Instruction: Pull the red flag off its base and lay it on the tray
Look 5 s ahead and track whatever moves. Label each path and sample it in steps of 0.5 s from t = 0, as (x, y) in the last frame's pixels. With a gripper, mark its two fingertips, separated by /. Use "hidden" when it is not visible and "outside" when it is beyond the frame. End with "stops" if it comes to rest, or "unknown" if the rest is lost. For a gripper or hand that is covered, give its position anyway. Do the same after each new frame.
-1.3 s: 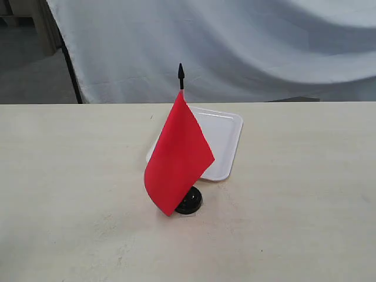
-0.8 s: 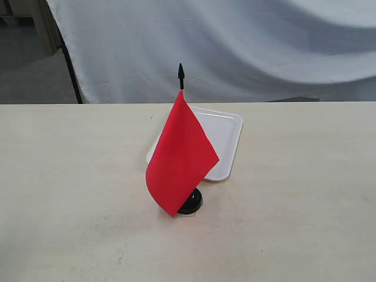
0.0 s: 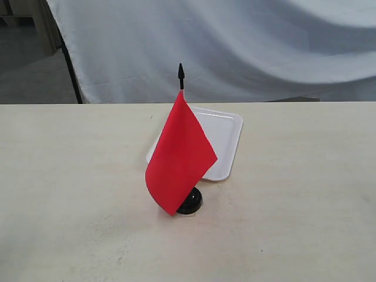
red flag with pole: (180, 153) (180, 153) (179, 153) (179, 153) (179, 153) (178, 151) (177, 152) (181, 99) (199, 108) (202, 123) (203, 137)
robot's right gripper: outside outside (306, 132)/(306, 132) (207, 202)/(239, 174) (175, 182)/(209, 149) (166, 152)/(202, 129) (164, 149)/(183, 136) (172, 103)/(173, 102) (204, 102)/(204, 101) (205, 128)/(205, 127) (210, 142)/(201, 114)

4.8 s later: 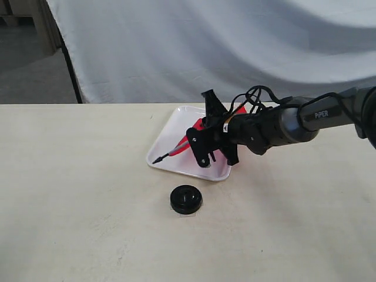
red flag with pole: (203, 133) (202, 143) (205, 144) stops
robot's right gripper: (207, 133)/(204, 123) (212, 145)/(204, 115) (219, 90)/(220, 89) (279, 157)/(279, 157) outside outside outside outside outside outside outside

